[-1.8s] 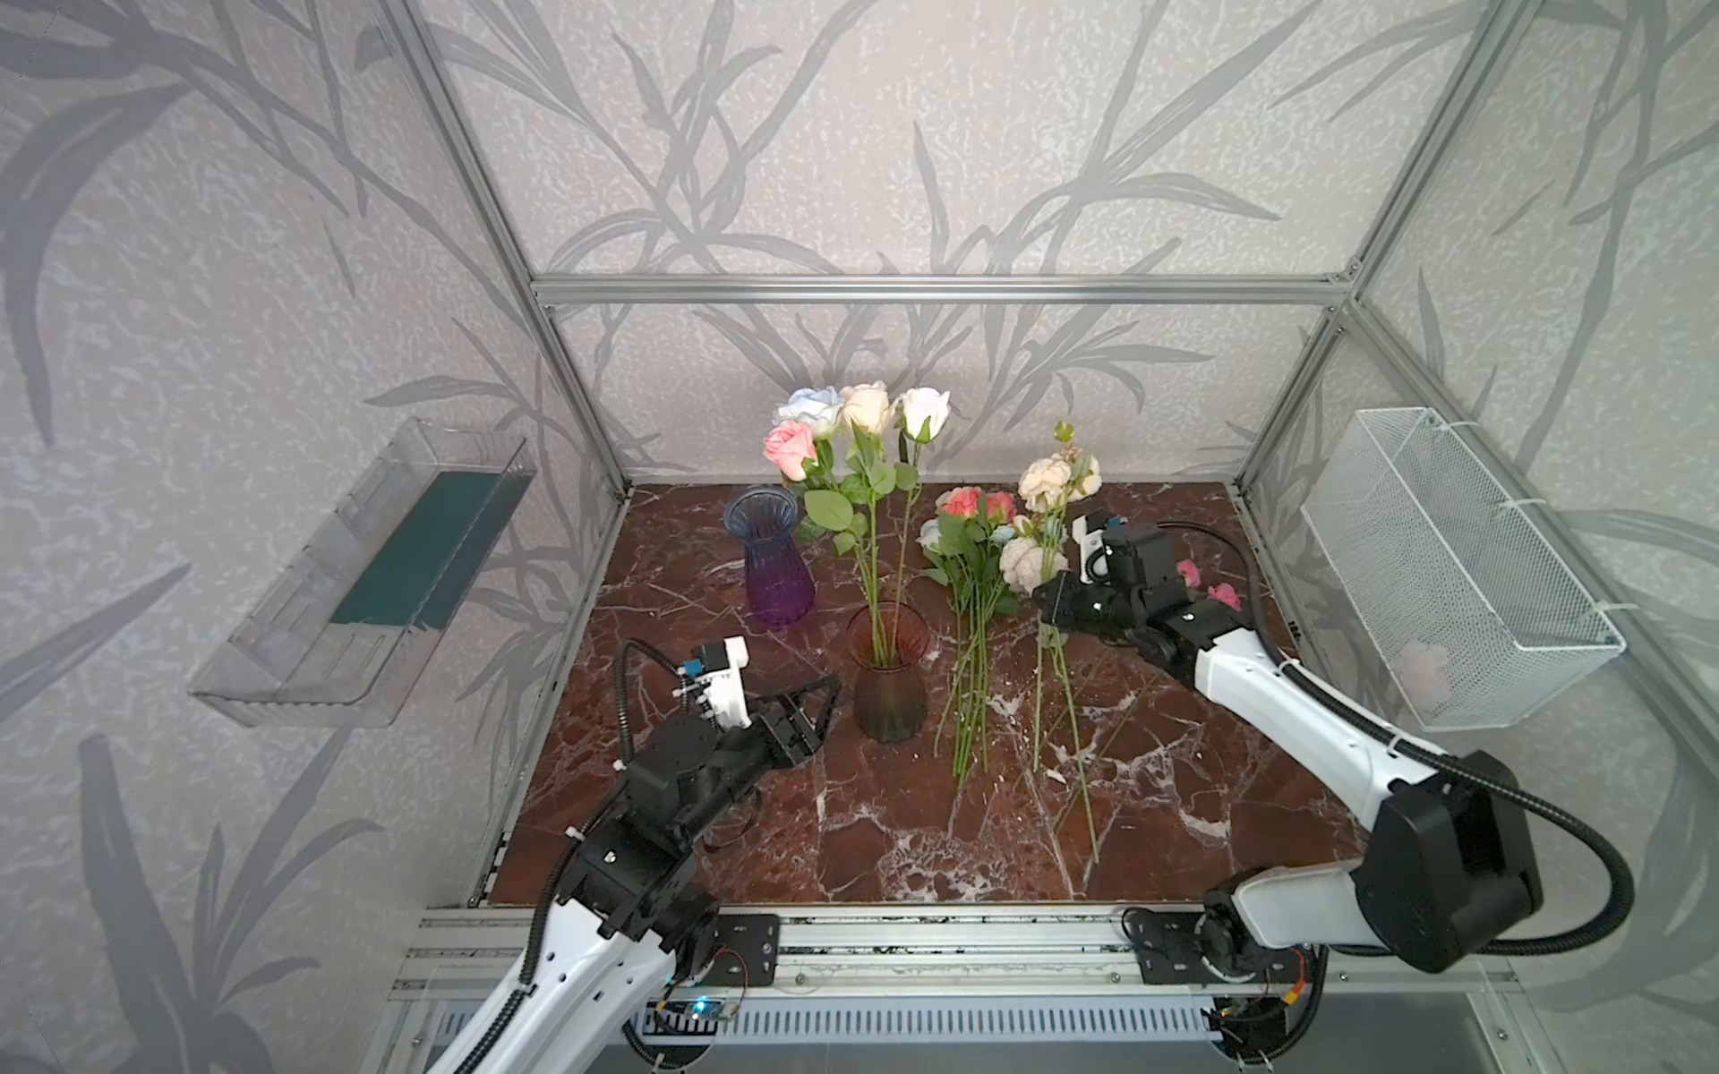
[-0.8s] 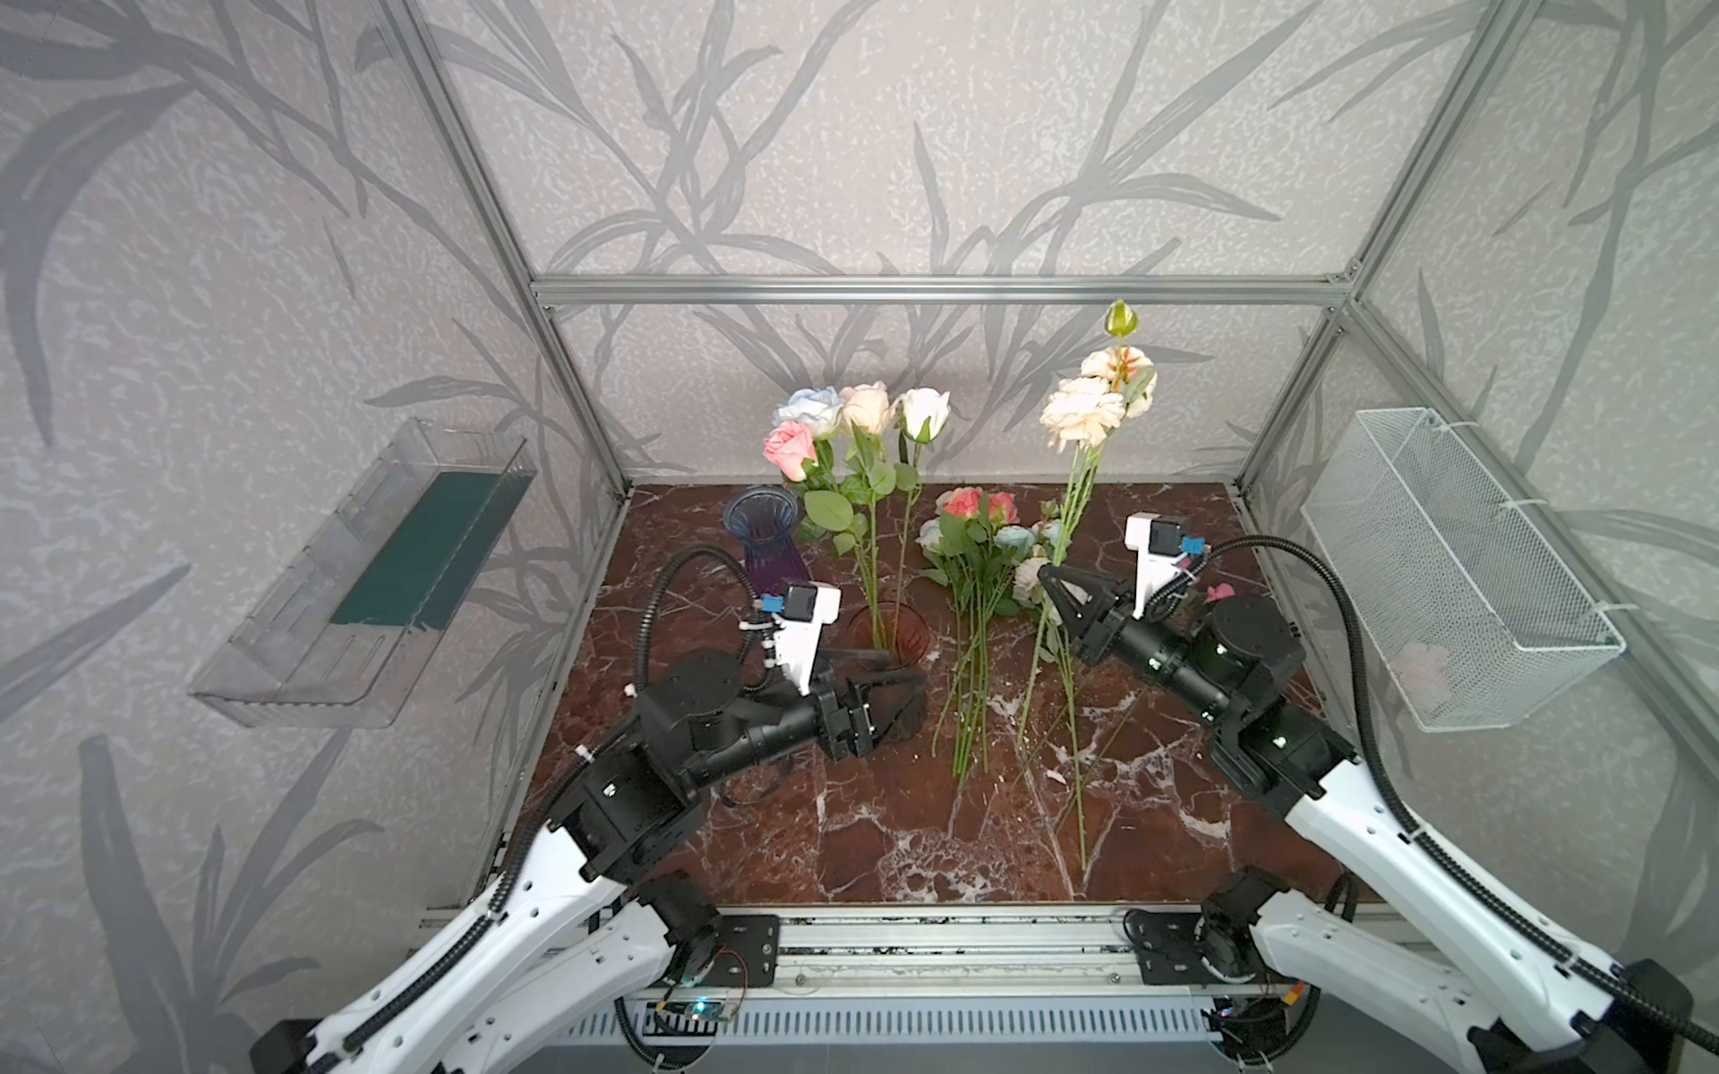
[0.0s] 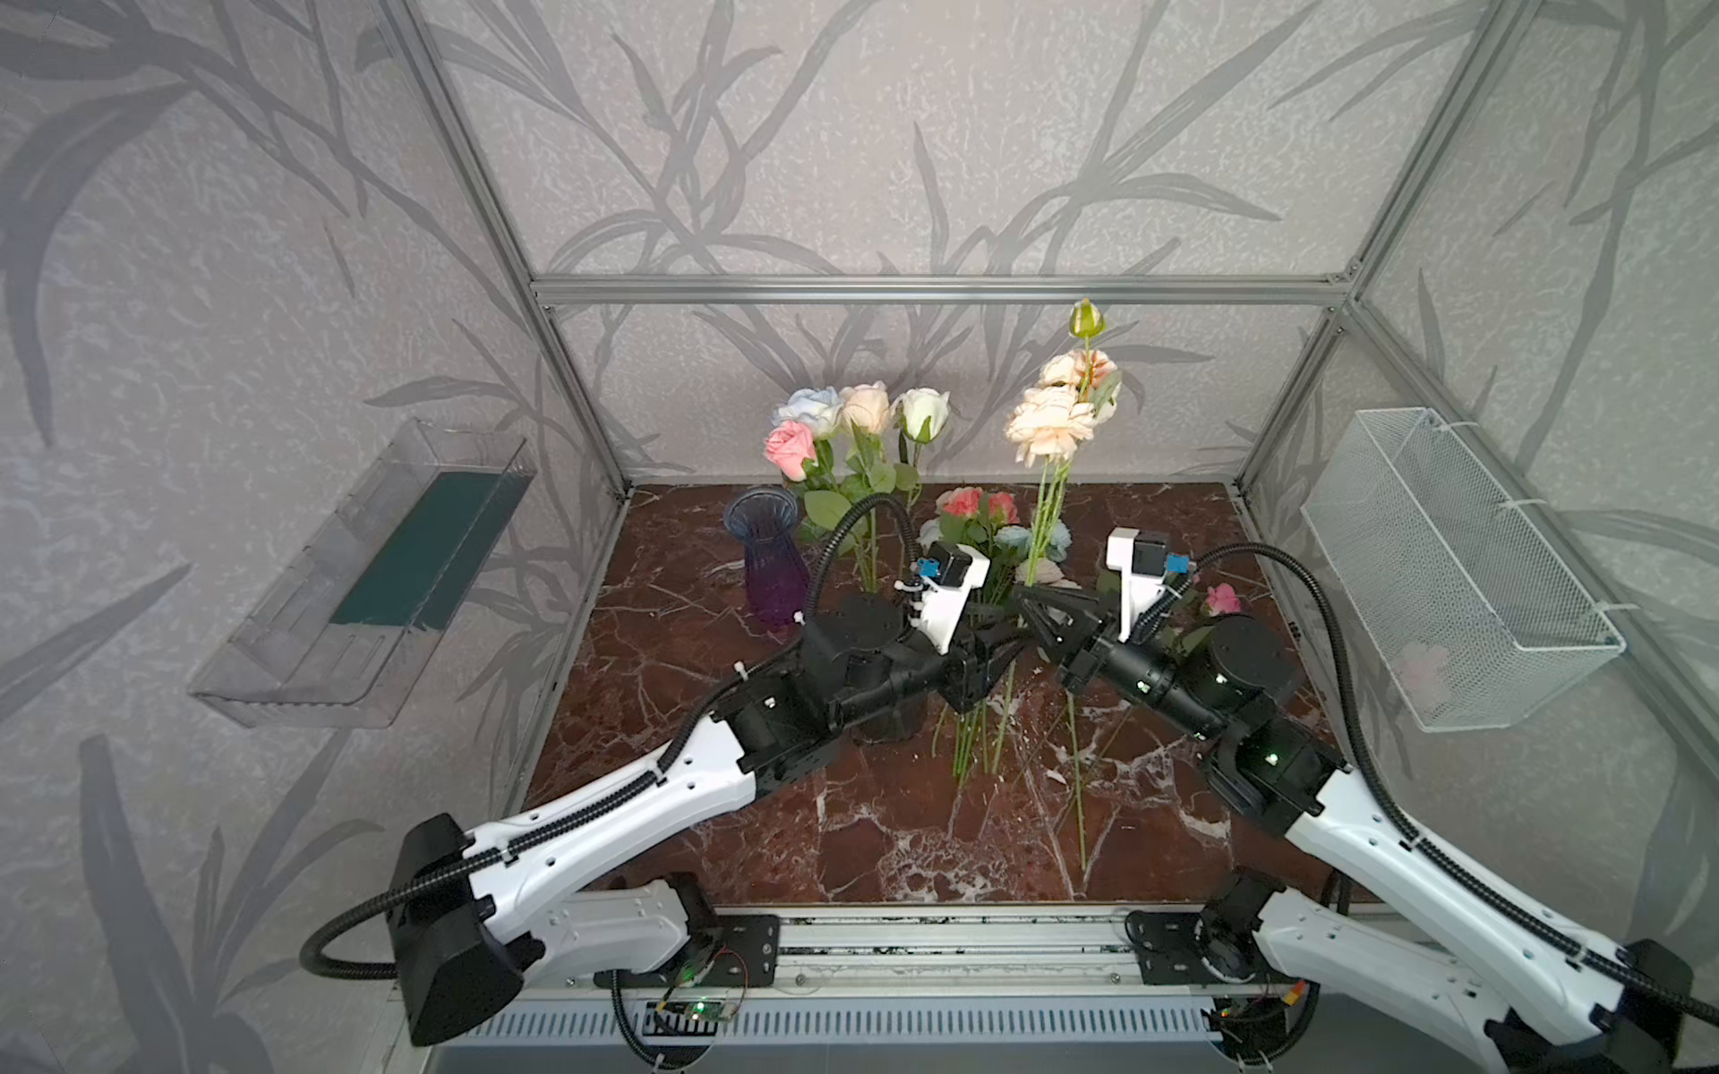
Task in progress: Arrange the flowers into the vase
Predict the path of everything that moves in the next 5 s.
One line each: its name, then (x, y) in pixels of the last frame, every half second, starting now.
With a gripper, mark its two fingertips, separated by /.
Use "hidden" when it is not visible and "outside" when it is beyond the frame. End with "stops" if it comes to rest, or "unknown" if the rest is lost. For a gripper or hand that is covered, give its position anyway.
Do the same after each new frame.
peach flower stem with bud: (1048, 483) (1037, 465) (966, 392) (941, 421) (946, 495) (955, 542) stops
robot's left gripper: (1005, 611)/(1029, 632) (1025, 613)/(1026, 614) (960, 525)/(961, 526) (939, 533)/(941, 533) (930, 575)/(942, 582) (911, 578)/(934, 590) (862, 585)/(895, 603) (770, 658)/(806, 665) (765, 713)/(797, 710) stops
robot's right gripper: (1013, 591)/(1014, 590) (1014, 597)/(1026, 583) (1088, 593)/(1110, 576) (1075, 602)/(1099, 585) (1067, 603)/(1092, 587) (1062, 605)/(1088, 591) (1055, 607)/(1086, 597) (1071, 623)/(1100, 626) (1061, 628)/(1083, 630) (1050, 667)/(1076, 666) (1056, 668)/(1060, 668)

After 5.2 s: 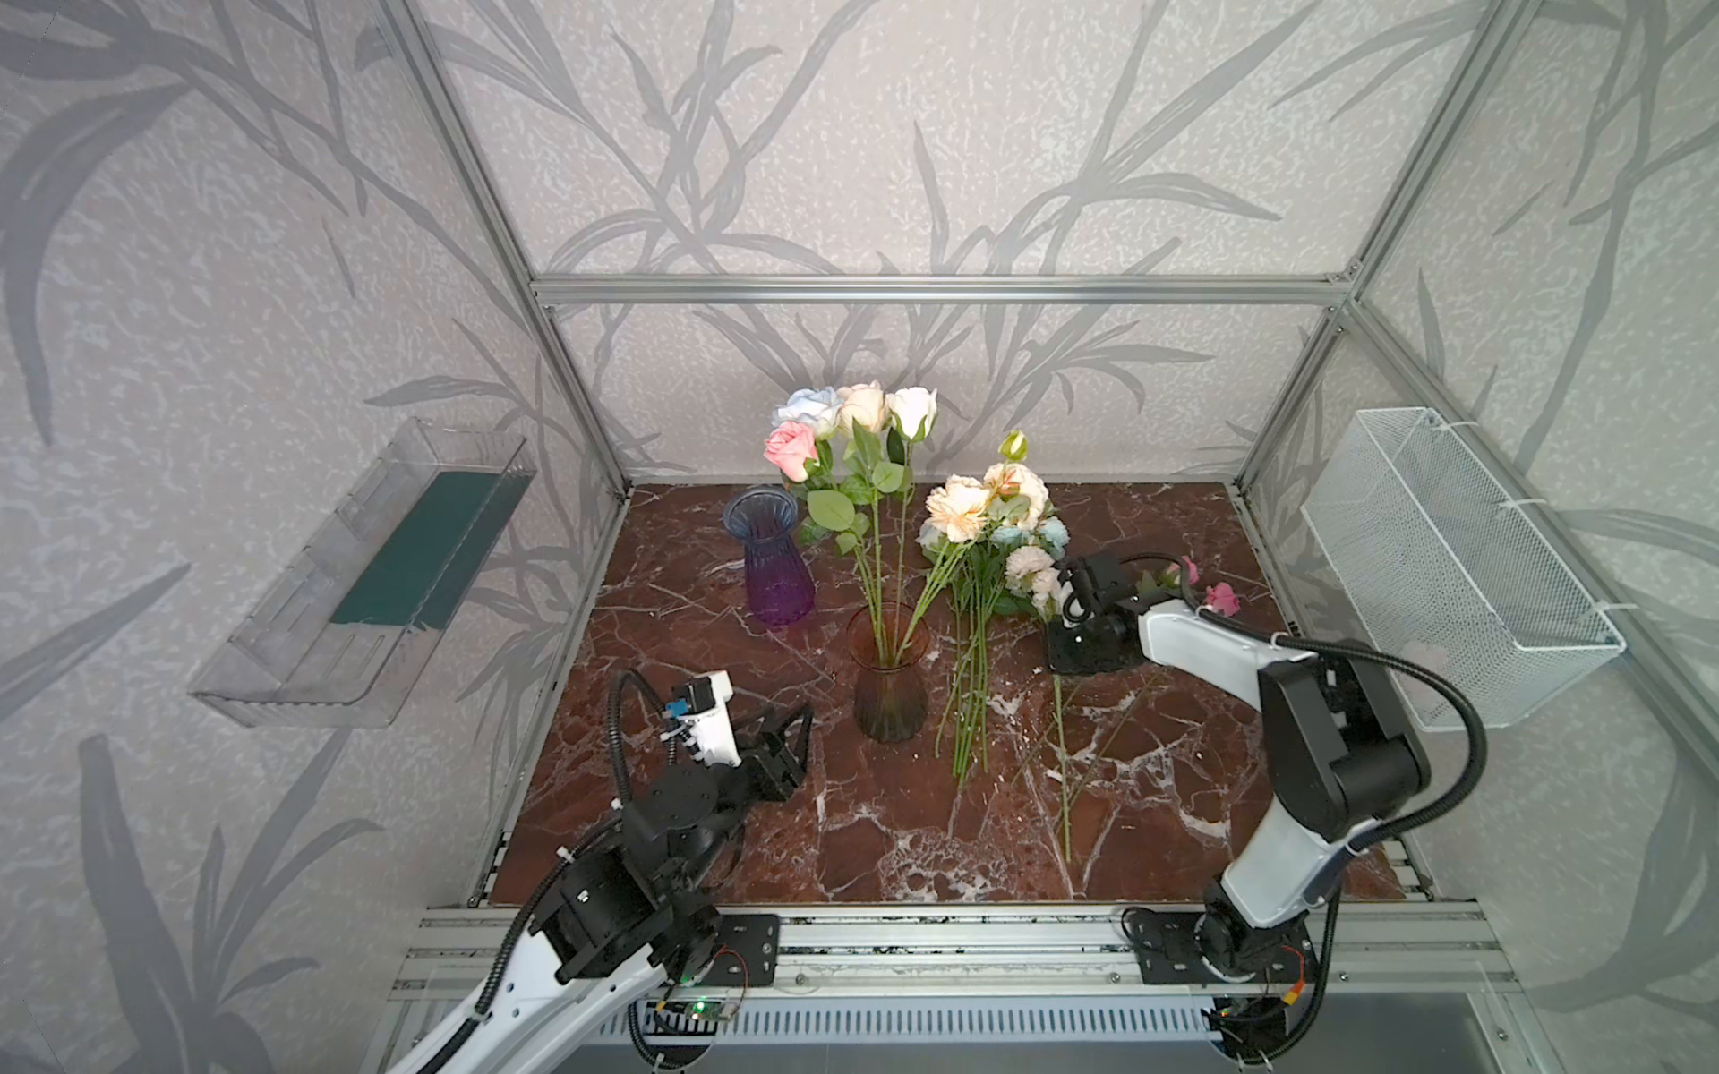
pale pink peony stem: (1053, 655) (1064, 583) (1106, 545) (1136, 494) (1026, 422) (966, 453) (906, 485) (880, 536) (857, 554) stops
robot's left gripper: (777, 710)/(811, 707) (777, 709)/(811, 707) (774, 708)/(807, 705) (764, 703)/(798, 698) (755, 701)/(786, 695) (753, 701)/(784, 695) (757, 703)/(788, 697) (757, 702)/(788, 696) (779, 702)/(817, 697) (804, 710)/(851, 709) (821, 709)/(865, 712)
robot's right gripper: (1048, 660)/(1050, 660) (1055, 599)/(1057, 599) (1084, 571)/(1086, 570) (1089, 533)/(1092, 532) (991, 475)/(994, 472) (925, 446)/(928, 444) (906, 529)/(908, 527) (883, 559)/(908, 542) (924, 558)/(954, 537) (993, 591)/(1026, 571) (1122, 586)/(1147, 593)

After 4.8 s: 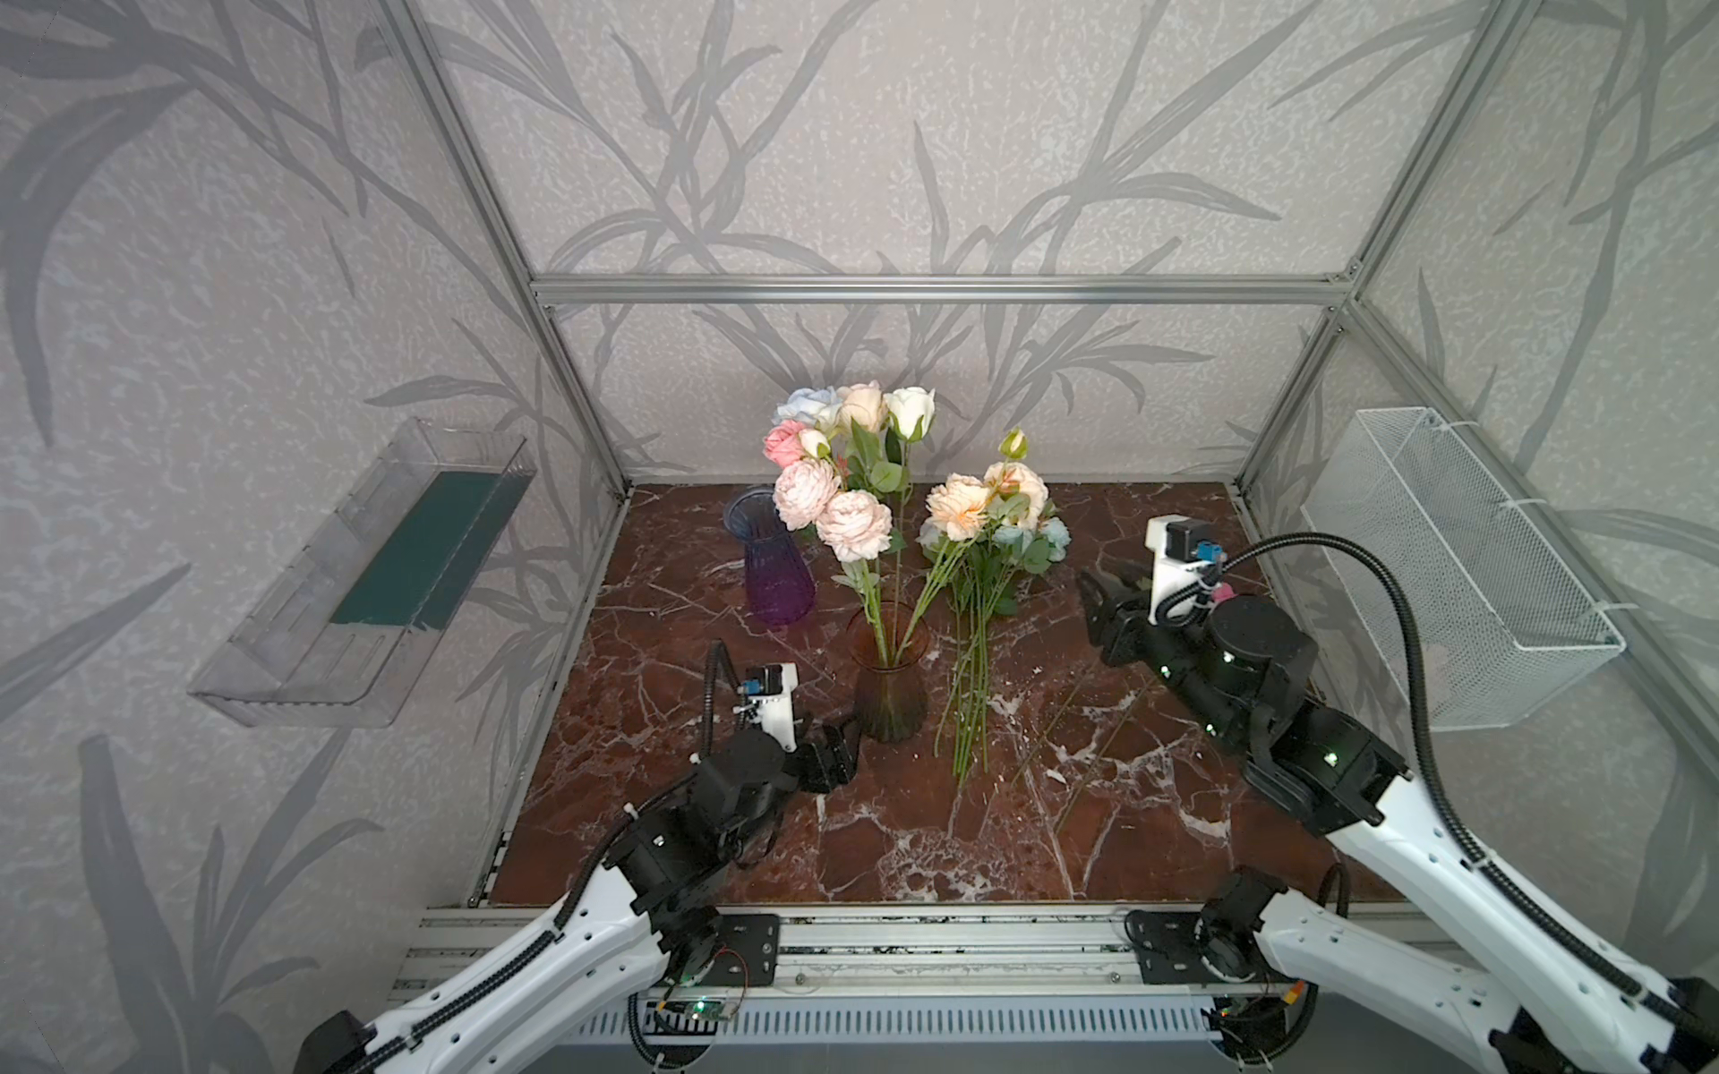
bright pink leafy rose: (1134, 639) (1134, 639) (1134, 639) (1131, 603) (1129, 563) (1140, 521) (1140, 475) (1064, 412) (979, 402) (932, 473) (933, 548)
robot's left gripper: (816, 713)/(863, 714) (820, 708)/(863, 712) (819, 707)/(860, 710) (814, 705)/(855, 709) (789, 711)/(835, 709) (774, 713)/(820, 707) (748, 718)/(795, 704) stops
robot's right gripper: (1082, 569)/(1116, 563) (1113, 626)/(1143, 644) (1107, 630)/(1118, 642) (1109, 615)/(1110, 616) (1112, 559)/(1113, 560) (1130, 546)/(1131, 546) (1110, 510)/(1112, 509) (1014, 460)/(1016, 459) (934, 438)/(936, 438) (902, 509)/(903, 508) (886, 550)/(922, 539)

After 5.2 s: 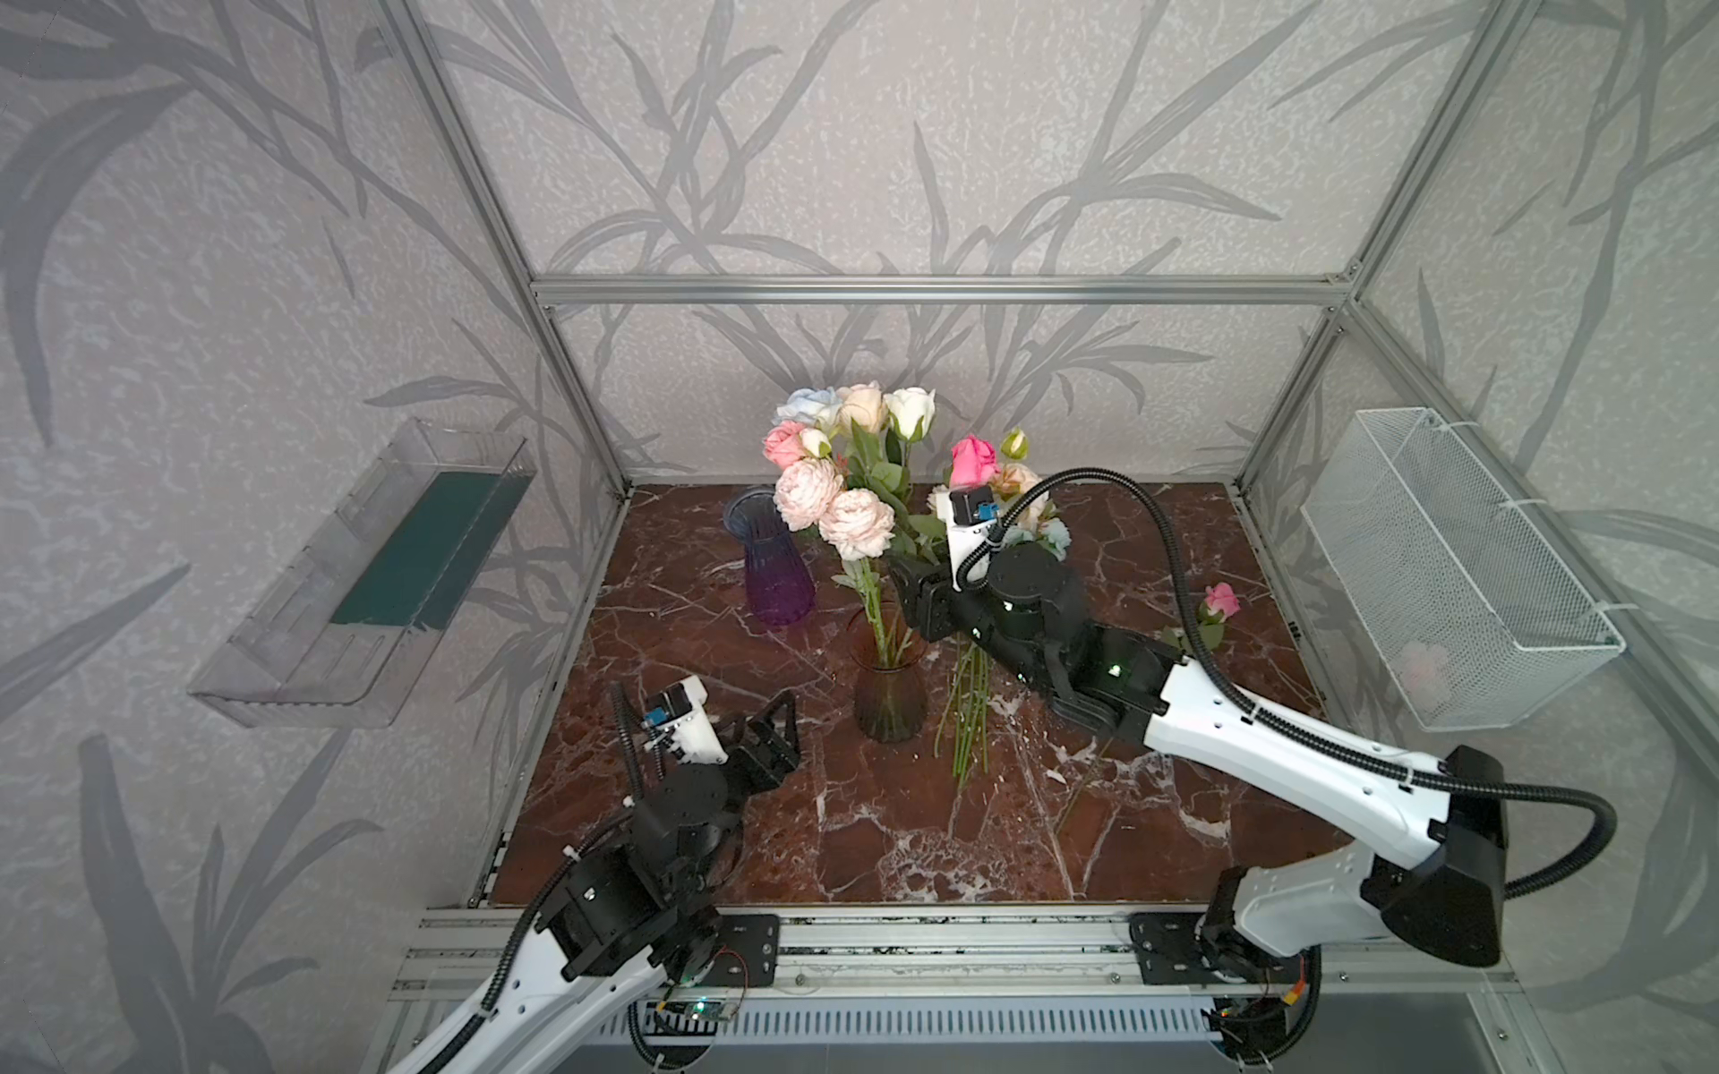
robot's left gripper: (747, 713)/(791, 697) (773, 710)/(819, 697) (807, 720)/(858, 717) (829, 715)/(879, 718) (826, 709)/(874, 712) (819, 710)/(867, 714) (809, 714)/(856, 719) (810, 715)/(856, 720) (809, 715)/(856, 719) (801, 714)/(850, 716) (742, 723)/(790, 713)
robot's right gripper: (889, 560)/(930, 546) (910, 604)/(963, 574) (1009, 636)/(1055, 608) (1100, 624)/(1142, 623) (1155, 659)/(1185, 676) (1144, 663)/(1162, 673) (1156, 650)/(1176, 661) (1161, 684)/(1179, 693) (1163, 682)/(1163, 682) (1123, 618)/(1123, 618) (1079, 548)/(1079, 548)

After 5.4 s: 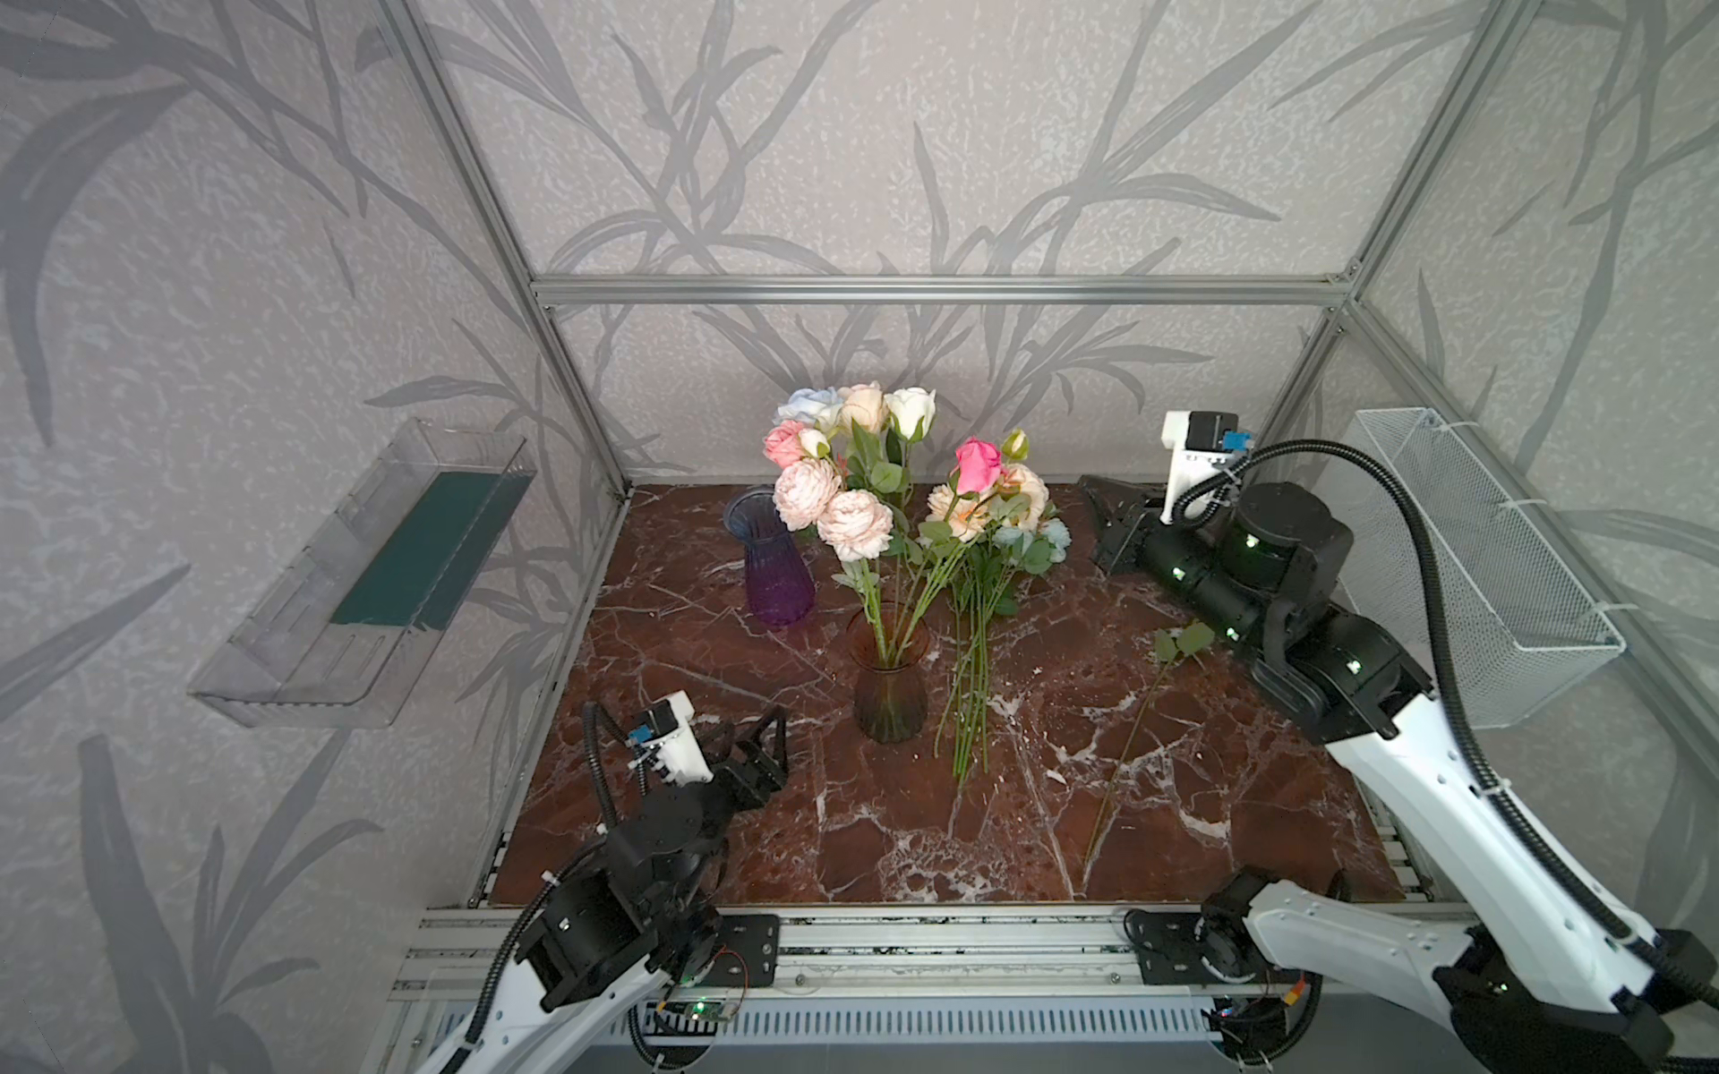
peach flower stem with bud: (962, 550) (962, 550) (962, 550) (961, 549) (956, 533) (944, 484) (934, 443) (931, 432) (929, 420) stops
pale pink peony stem: (846, 550) (846, 550) (846, 550) (844, 549) (837, 535) (830, 487) (824, 447) (822, 439) (821, 431) stops
bright pink leafy rose: (940, 553) (940, 553) (940, 553) (941, 552) (942, 538) (936, 487) (932, 444) (934, 434) (936, 424) stops
brown glass vase: (889, 674) (889, 674) (889, 674) (889, 673) (888, 659) (884, 612) (882, 572) (884, 558) (887, 545) stops
robot's left gripper: (737, 724)/(782, 712) (753, 726)/(801, 715) (821, 724)/(875, 733) (842, 722)/(896, 735) (847, 707)/(901, 715) (854, 661)/(906, 667) (847, 613)/(896, 611) (854, 593)/(901, 591) (821, 604)/(869, 600) (672, 539)/(724, 518) (701, 537)/(743, 521)
robot's right gripper: (1084, 478)/(1084, 478) (1062, 613)/(1084, 616) (1029, 621)/(1053, 630) (1038, 618)/(1063, 629) (1042, 614)/(1067, 625) (1043, 613)/(1067, 624) (1044, 611)/(1068, 622) (1043, 609)/(1065, 620) (1048, 601)/(1070, 612) stops

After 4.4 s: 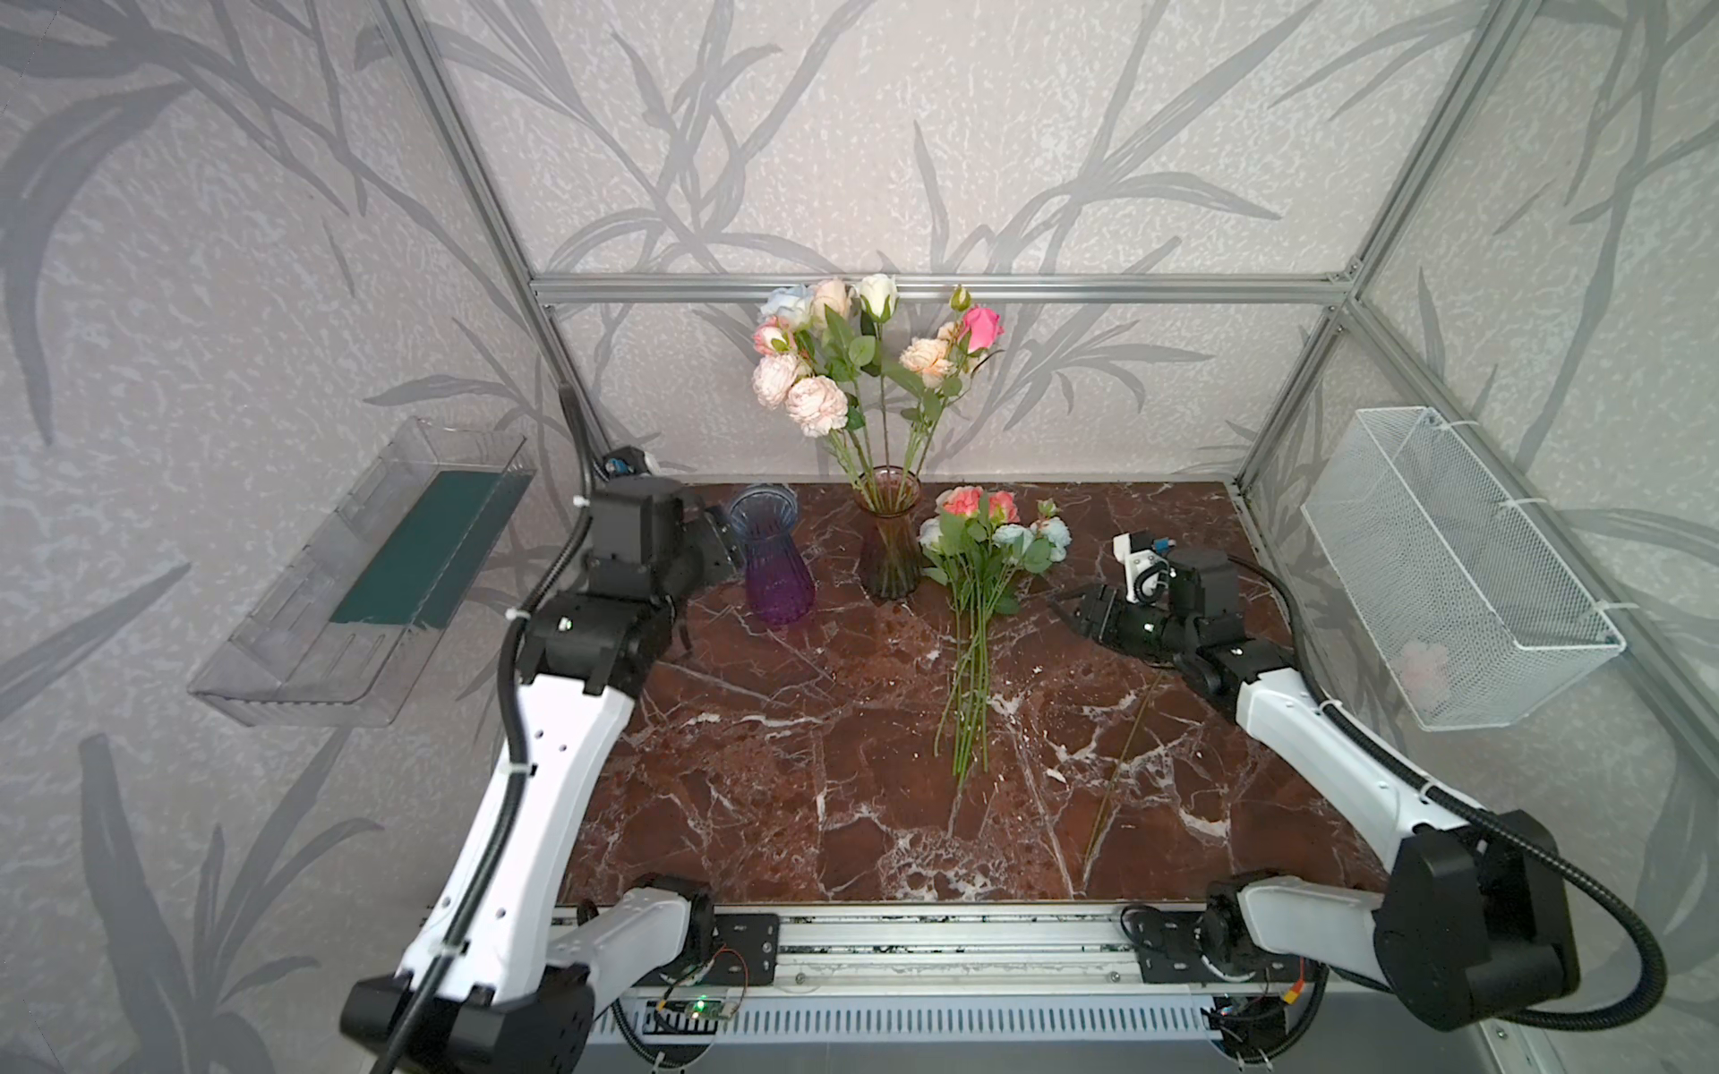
purple and blue glass vase: (771, 558) (771, 558) (771, 558) (765, 564) (768, 588) (846, 655) (880, 693) stops
coral rose: (986, 604) (986, 604) (986, 604) (986, 604) (986, 604) (986, 604) (986, 604) (986, 604) (988, 602) (998, 594) (1045, 536)
robot's left gripper: (676, 544)/(731, 522) (696, 542)/(741, 524) (707, 537)/(737, 524) (731, 532)/(738, 528) (746, 573)/(751, 570) (817, 637)/(821, 635) (859, 664)/(864, 662) (853, 645)/(873, 640) (813, 641)/(835, 637) (814, 661)/(834, 655) (795, 613)/(820, 607)
robot's right gripper: (1051, 602)/(1073, 612) (1057, 600)/(1081, 609) (1058, 601)/(1082, 610) (1059, 600)/(1083, 610) (1078, 603)/(1106, 611) (1104, 624)/(1134, 632) (982, 599)/(997, 599) (968, 596)/(979, 596) (974, 604)/(976, 604) (989, 586)/(991, 586) (1037, 567)/(1038, 567)

